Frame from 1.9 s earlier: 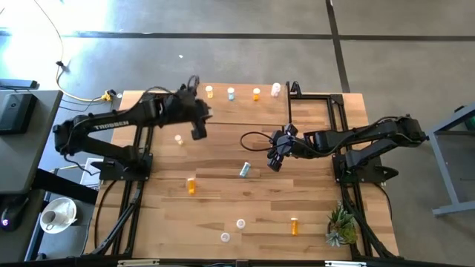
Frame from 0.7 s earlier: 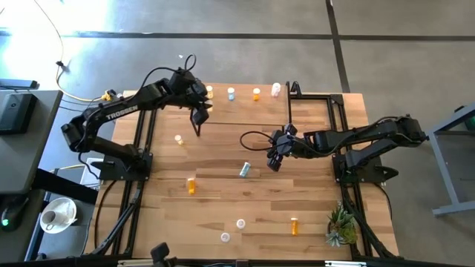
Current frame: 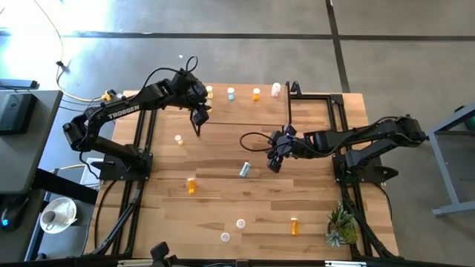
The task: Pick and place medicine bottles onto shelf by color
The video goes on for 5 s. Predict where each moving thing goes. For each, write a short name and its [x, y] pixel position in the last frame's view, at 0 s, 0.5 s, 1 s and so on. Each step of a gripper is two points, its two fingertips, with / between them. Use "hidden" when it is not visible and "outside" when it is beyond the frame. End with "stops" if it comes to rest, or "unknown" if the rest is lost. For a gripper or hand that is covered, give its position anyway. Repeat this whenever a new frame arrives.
purple medicine bottle with white cap: hidden hidden hidden hidden hidden [305, 140] hidden hidden hidden hidden [289, 142]
robot's left gripper: [208, 102]/[210, 108] [209, 96]/[212, 104] [202, 90]/[206, 98] [202, 104]/[205, 112] [202, 120]/[205, 129] [202, 127]/[204, 135] stops
robot's right gripper: [264, 150]/[268, 143] [264, 150]/[268, 143] [268, 138]/[273, 131] [291, 123]/[297, 118] [304, 136]/[311, 132] [304, 141]/[311, 139] [301, 141]/[309, 140] [301, 139]/[309, 138] [301, 139]/[309, 138] [302, 139]/[309, 138] [297, 142]/[304, 140]

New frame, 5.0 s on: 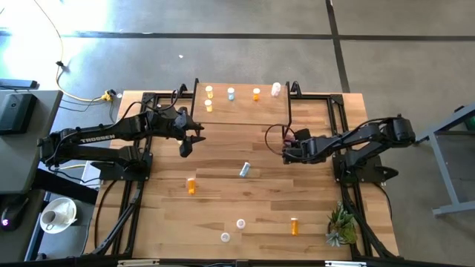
robot's right gripper: [297, 142]/[304, 140] [297, 144]/[302, 139] [296, 143]/[301, 137] [299, 147]/[304, 138] [295, 143]/[300, 135] [295, 142]/[299, 134] [293, 144]/[299, 137] [293, 144]/[296, 140] [295, 146]/[298, 143] [289, 159]/[292, 156] [261, 154]/[262, 150]

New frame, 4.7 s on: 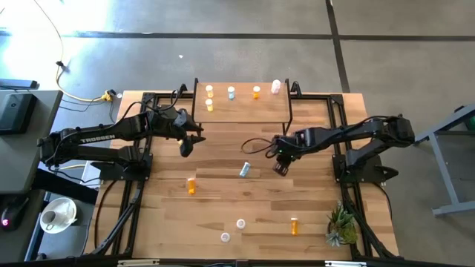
purple medicine bottle with white cap: hidden hidden [245, 145] [239, 151] [237, 152] [237, 151] [237, 151] [237, 150] [237, 141] [237, 132] [236, 127]
robot's left gripper: [204, 131]/[206, 139] [205, 131]/[207, 139] [214, 139]/[216, 146] [222, 146]/[224, 154] [228, 149]/[229, 156] [233, 152]/[234, 158] [236, 152]/[236, 157] [236, 152]/[236, 156] [236, 144]/[236, 148] [236, 135]/[236, 139] [235, 128]/[235, 131]
robot's right gripper: [278, 160]/[280, 157] [257, 147]/[256, 142] [252, 142]/[250, 139] [245, 148]/[242, 146] [243, 148]/[240, 146] [241, 147]/[238, 146] [241, 146]/[238, 145] [241, 149]/[237, 146] [239, 144]/[236, 139] [243, 133]/[241, 126] [249, 120]/[249, 113]

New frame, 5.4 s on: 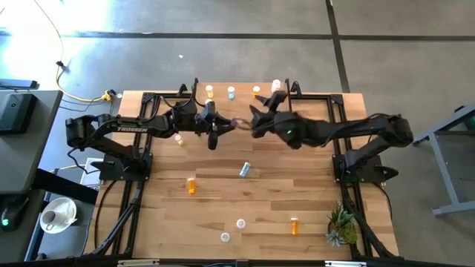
purple medicine bottle with white cap: [235, 124] [239, 131] [240, 133] [240, 133] [240, 132] [240, 131] [240, 130] [244, 104] [240, 85] [232, 99] [231, 105]
robot's left gripper: [234, 124]/[235, 128] [239, 130]/[238, 135] [240, 132]/[240, 137] [240, 133]/[240, 138] [240, 132]/[240, 137] [240, 130]/[240, 136] [239, 127]/[239, 138] [217, 119]/[219, 132] [203, 125]/[204, 137] [203, 130]/[204, 141] [203, 130]/[204, 141]
robot's right gripper: [250, 105]/[255, 96] [244, 115]/[247, 104] [243, 126]/[243, 116] [240, 137]/[239, 126] [239, 135]/[239, 128] [239, 135]/[239, 129] [239, 132]/[239, 126] [242, 106]/[244, 100] [237, 86]/[240, 81] [229, 101]/[231, 96] [228, 105]/[230, 101]

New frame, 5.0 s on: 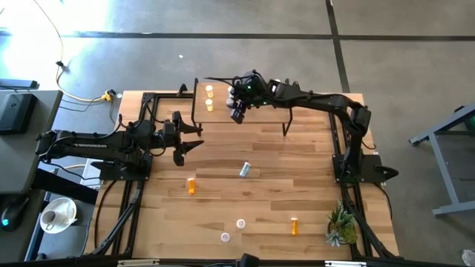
robot's left gripper: [203, 130]/[204, 141] [204, 130]/[204, 141] [204, 130]/[204, 141] [204, 131]/[204, 141] [203, 134]/[204, 144] [197, 148]/[199, 155] [197, 157]/[198, 164] [190, 158]/[194, 164] [183, 171]/[189, 177] [185, 182]/[192, 188] [187, 185]/[194, 190]
robot's right gripper: [228, 105]/[230, 101] [228, 106]/[230, 102] [229, 106]/[232, 100] [228, 104]/[231, 97] [236, 110]/[239, 102] [241, 130]/[243, 122] [247, 126]/[249, 118] [255, 116]/[258, 107] [255, 110]/[259, 102] stops

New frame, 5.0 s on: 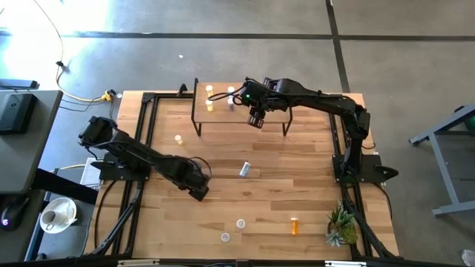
orange medicine bottle with white cap: hidden hidden hidden [220, 173] [235, 161] [245, 152] [248, 148] stops
robot's left gripper: [187, 185]/[194, 190] [185, 186]/[191, 192] [192, 185]/[194, 188] [220, 173]/[221, 177] [238, 159]/[238, 163] [250, 150]/[250, 154] [252, 147]/[252, 152] [253, 144]/[254, 148] [253, 142]/[254, 146] [253, 142]/[254, 147] [252, 139]/[253, 151]
robot's right gripper: [255, 109]/[258, 101] [255, 109]/[258, 101] [258, 113]/[261, 105] [257, 127]/[258, 118] [255, 135]/[257, 126] [254, 144]/[254, 135] [249, 149]/[248, 139] [250, 149]/[249, 140] [250, 149]/[249, 140] [250, 146]/[249, 140] [250, 143]/[250, 137]

